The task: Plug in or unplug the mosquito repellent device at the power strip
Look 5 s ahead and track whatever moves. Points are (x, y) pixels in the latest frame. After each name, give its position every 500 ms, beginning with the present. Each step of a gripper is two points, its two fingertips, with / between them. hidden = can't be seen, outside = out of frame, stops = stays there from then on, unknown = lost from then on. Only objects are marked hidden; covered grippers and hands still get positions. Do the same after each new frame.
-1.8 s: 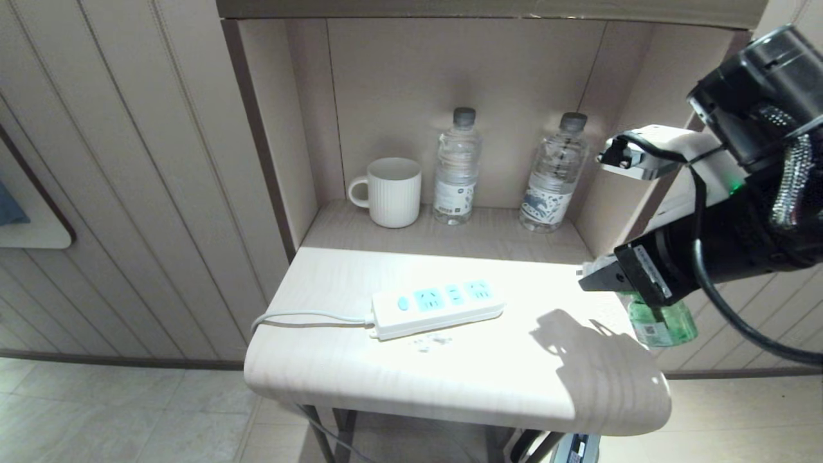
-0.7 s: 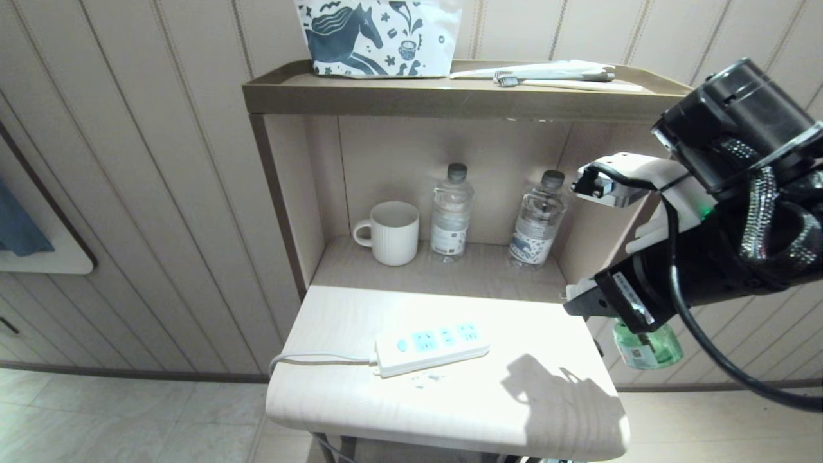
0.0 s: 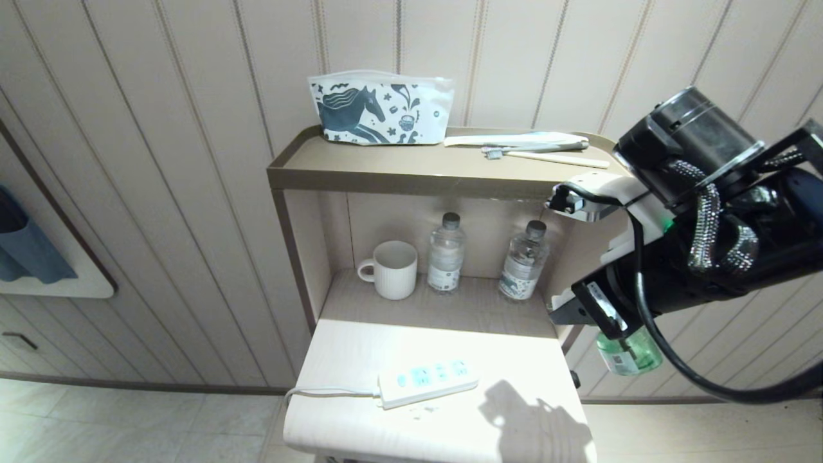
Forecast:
green mosquito repellent device: (608, 331) (608, 331) (568, 328) (528, 327) (499, 334) (488, 350) (478, 366) (469, 372) (463, 370) stops
robot's right gripper: (554, 320)/(587, 297) (553, 320)/(586, 297) (519, 332)/(541, 301) (492, 340)/(501, 302) (468, 355)/(466, 314) (459, 378)/(450, 339) (462, 399)/(448, 362) (459, 403)/(443, 368) (459, 397)/(439, 365) (457, 404)/(436, 373) (455, 405)/(435, 374)

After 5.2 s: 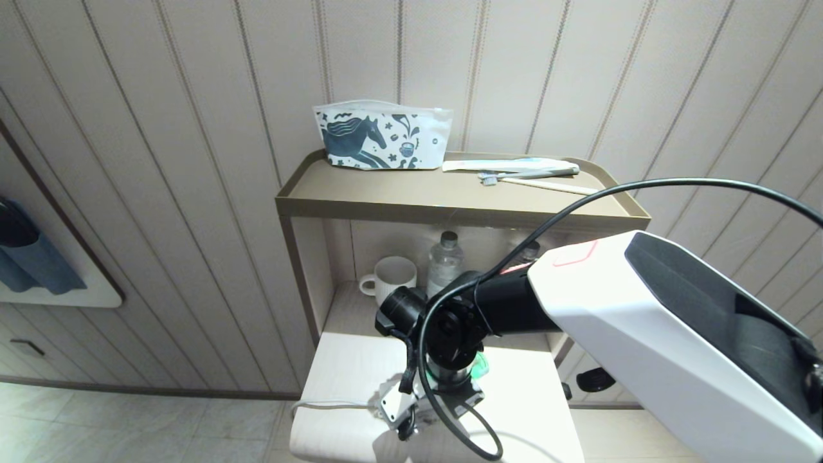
robot's right gripper: (455, 401)/(434, 371) (456, 399)/(435, 369) (454, 395)/(433, 365) (453, 394)/(433, 365) (456, 397)/(435, 368) (458, 398)/(436, 371) (463, 400)/(440, 373) (474, 408)/(450, 381) (473, 403)/(449, 376) (465, 395)/(442, 369) (468, 392)/(445, 365)

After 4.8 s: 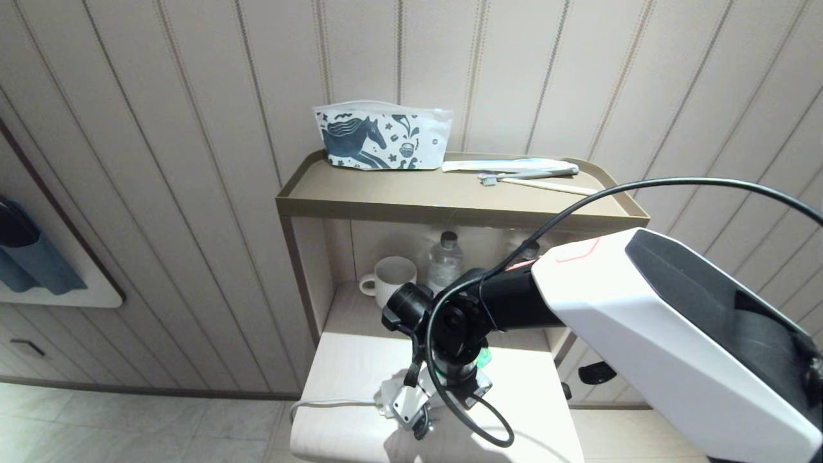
green mosquito repellent device: (462, 368) (468, 364) (464, 365) (459, 366) (454, 367) (451, 367) (448, 368) (440, 367) (438, 367) stops
white power strip: (431, 391) (432, 391) (431, 391) (430, 390) (428, 390) (426, 390) (423, 390) (415, 384) stops
robot's right gripper: (466, 394)/(442, 367) (469, 390)/(445, 364) (463, 388)/(440, 362) (462, 392)/(439, 366) (453, 388)/(431, 361) (453, 394)/(431, 368) (445, 403)/(424, 376) (430, 409)/(413, 380) (431, 409)/(413, 380) (440, 414)/(421, 385) (440, 410)/(419, 383)

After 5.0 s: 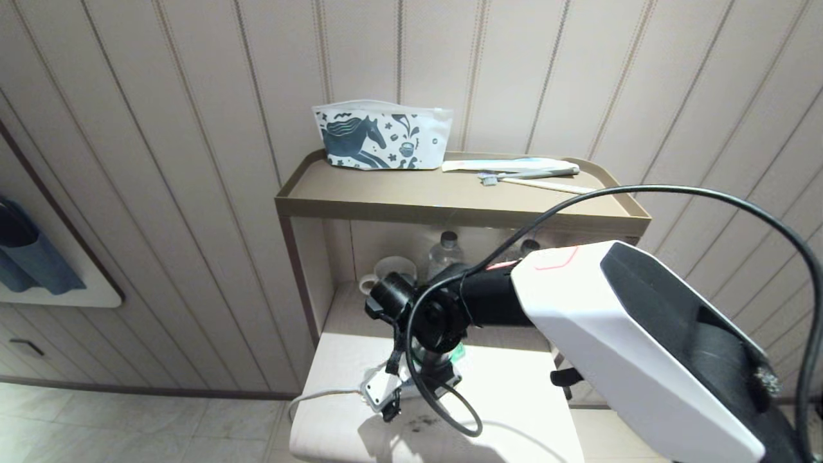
robot's right gripper: (440, 410)/(419, 383) (446, 421)/(423, 394) (448, 423)/(426, 396) (441, 422)/(420, 395) (441, 421)/(420, 394) (440, 416)/(419, 388) (451, 425)/(418, 381) (463, 424)/(423, 372) (461, 422)/(420, 366) (459, 420)/(418, 363) (457, 396)/(418, 335)

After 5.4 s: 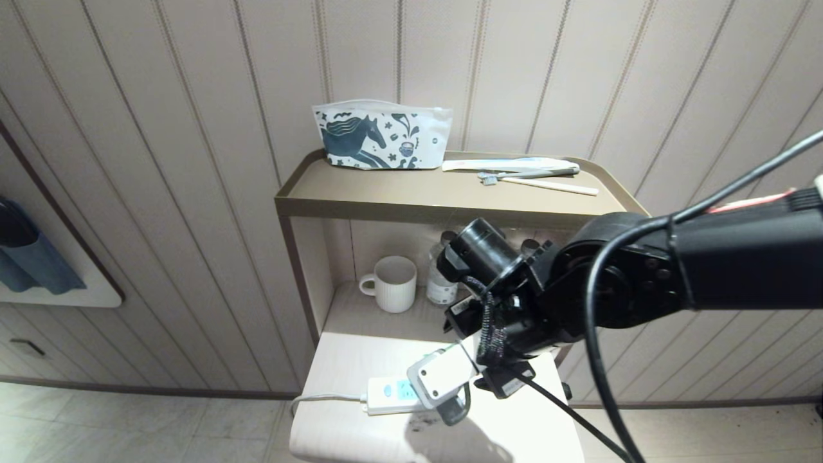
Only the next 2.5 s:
robot's right gripper: (478, 387)/(446, 336) (536, 360)/(535, 357) (702, 281)/(702, 277) outside outside outside

